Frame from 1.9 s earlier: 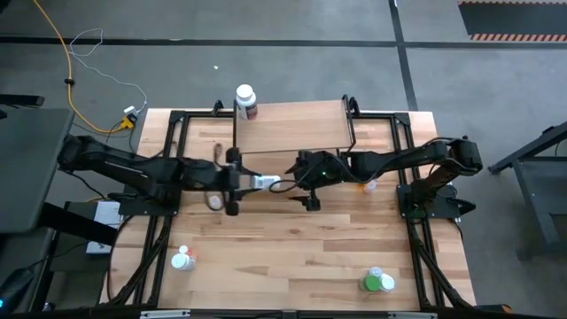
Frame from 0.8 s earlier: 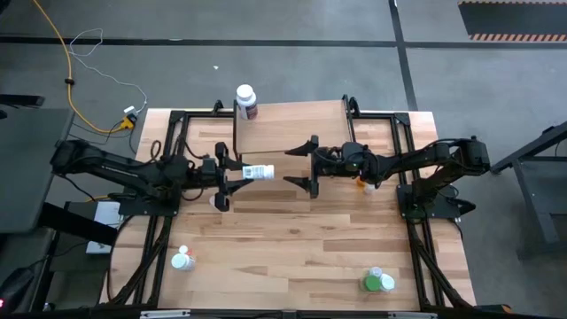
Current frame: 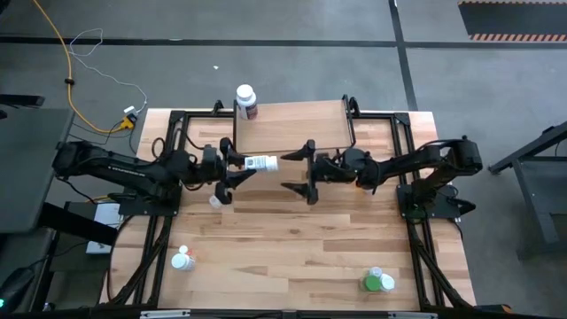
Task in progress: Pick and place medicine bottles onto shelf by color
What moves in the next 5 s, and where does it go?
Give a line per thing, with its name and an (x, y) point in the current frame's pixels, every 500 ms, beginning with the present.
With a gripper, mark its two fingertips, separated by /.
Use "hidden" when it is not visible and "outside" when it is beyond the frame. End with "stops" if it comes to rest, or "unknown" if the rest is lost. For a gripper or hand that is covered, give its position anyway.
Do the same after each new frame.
white bottle with blue label: (261, 163) (257, 156) (263, 157) (263, 157) (263, 146) (258, 131) (252, 125) stops
robot's left gripper: (256, 160)/(256, 171) (253, 154)/(253, 163) (257, 155)/(258, 165) (257, 155)/(258, 165) (249, 151)/(252, 166) (225, 144)/(229, 159) stops
robot's right gripper: (281, 183)/(280, 158) (271, 173)/(268, 149) (262, 167)/(260, 145) (261, 159)/(261, 150) (258, 152)/(259, 143) (250, 131)/(254, 122) (245, 126)/(248, 118) (245, 131)/(246, 123) stops

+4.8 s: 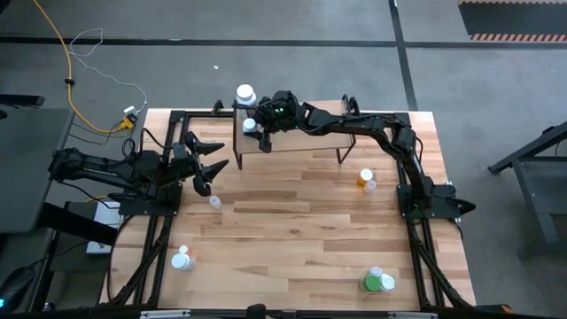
robot's left gripper: (225, 145)/(229, 160) (225, 145)/(229, 160) (224, 144)/(228, 160) (224, 144)/(228, 160) (227, 146)/(231, 162) (232, 151)/(238, 164) (226, 184)/(230, 198) (221, 191)/(225, 208) (212, 191)/(216, 208) (214, 192)/(215, 209) (215, 194)/(216, 209)
robot's right gripper: (244, 134)/(245, 123) (248, 130)/(250, 115) (277, 140)/(277, 125) (305, 170)/(306, 152) (309, 174)/(310, 155) stops

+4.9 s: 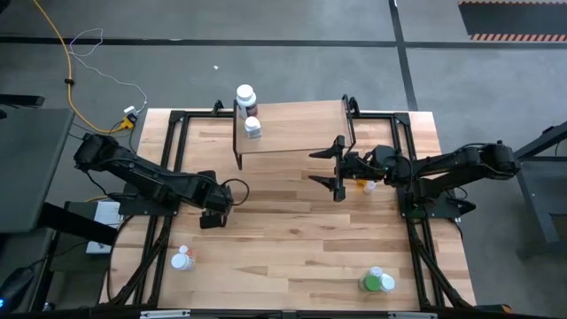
robot's left gripper: (215, 194)/(216, 209) (216, 197)/(216, 206) (217, 201)/(217, 209) (251, 179)/(251, 188) (273, 122)/(275, 131) (267, 117)/(269, 125) (261, 119)/(264, 127) (260, 114)/(265, 120) (261, 116)/(266, 122) (269, 121)/(272, 128) (273, 126)/(274, 134)

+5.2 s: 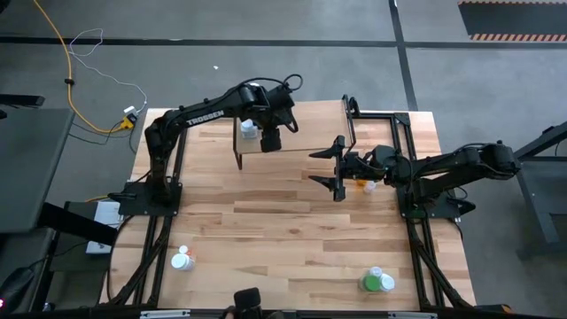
robot's left gripper: (275, 126)/(275, 134) (273, 125)/(274, 135) (274, 117)/(276, 131) (273, 115)/(275, 129) (274, 112)/(275, 127) (283, 122)/(286, 134) (281, 134)/(281, 134) (276, 131)/(276, 131) (273, 126)/(273, 126) (269, 117)/(269, 117) (263, 131)/(263, 131)

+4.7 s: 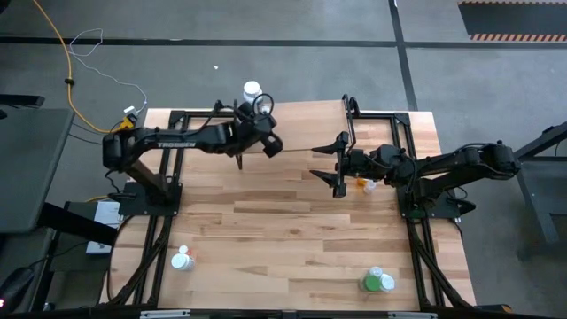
white bottle with blue label: hidden hidden hidden (250, 128) (254, 136) (258, 142) stops
robot's left gripper: (272, 122)/(272, 122) (253, 127)/(253, 127) (249, 122)/(249, 122) (246, 129)/(246, 129) (254, 139)/(254, 139) (260, 136)/(260, 137) (258, 139)/(261, 155) (259, 153)/(257, 172) (255, 148)/(255, 162) (259, 138)/(259, 152) (259, 140)/(258, 151)

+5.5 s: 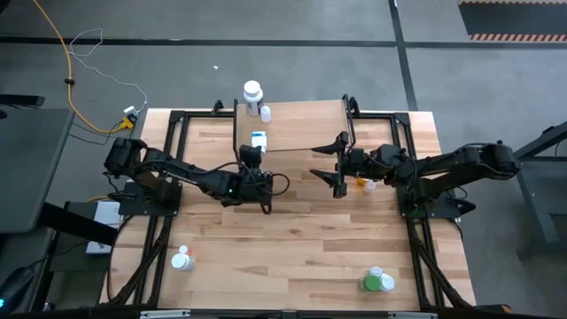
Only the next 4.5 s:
white bottle with blue label: (259, 144) (256, 128) (254, 112) (252, 115) (251, 118) stops
robot's left gripper: (261, 147)/(260, 154) (252, 135)/(255, 143) (248, 101)/(255, 113) (249, 118)/(253, 128) (249, 118)/(253, 127) (246, 114)/(252, 123) (245, 118)/(251, 126) (247, 111)/(255, 121) (246, 100)/(256, 113) (259, 107)/(267, 124)

